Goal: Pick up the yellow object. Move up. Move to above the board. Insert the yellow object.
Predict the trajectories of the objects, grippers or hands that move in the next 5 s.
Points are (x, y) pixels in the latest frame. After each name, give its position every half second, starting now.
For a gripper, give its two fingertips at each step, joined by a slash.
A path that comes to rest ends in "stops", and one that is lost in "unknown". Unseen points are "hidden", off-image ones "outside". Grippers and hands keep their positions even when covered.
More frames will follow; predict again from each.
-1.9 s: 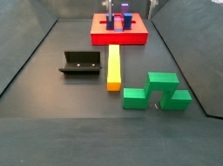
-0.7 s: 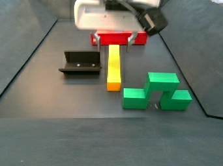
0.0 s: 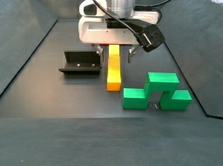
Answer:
yellow bar: (114, 67) (114, 67) (115, 66) (116, 66) (118, 65) (118, 64) (119, 42) (122, 8) hidden hidden hidden
gripper: (103, 60)/(127, 61) (104, 64)/(128, 65) (112, 66)/(123, 67) (111, 65)/(121, 66) (113, 65)/(123, 66) (113, 65)/(124, 66) (113, 48)/(125, 49) outside outside outside outside

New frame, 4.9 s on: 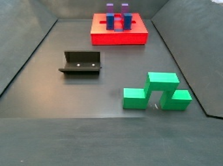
yellow bar: hidden hidden hidden (115, 4) (117, 6) (119, 7) (120, 7) (120, 7) (120, 7) (119, 8) (119, 10)
gripper: outside outside outside (110, 2)/(119, 2) (112, 5)/(120, 5) (113, 7)/(122, 6) (113, 7)/(122, 6) (114, 8)/(122, 7) (114, 8)/(122, 7) (113, 8)/(121, 7) (113, 10)/(122, 9)

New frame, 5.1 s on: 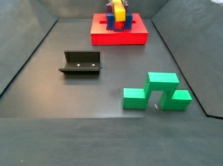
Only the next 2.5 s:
yellow bar: (119, 10) (118, 14) (118, 18) (118, 18) stops
gripper: (113, 11)/(121, 10) (113, 14)/(121, 14) (113, 18)/(121, 18) (113, 19)/(121, 18) (113, 20)/(121, 19) (113, 21)/(121, 20)

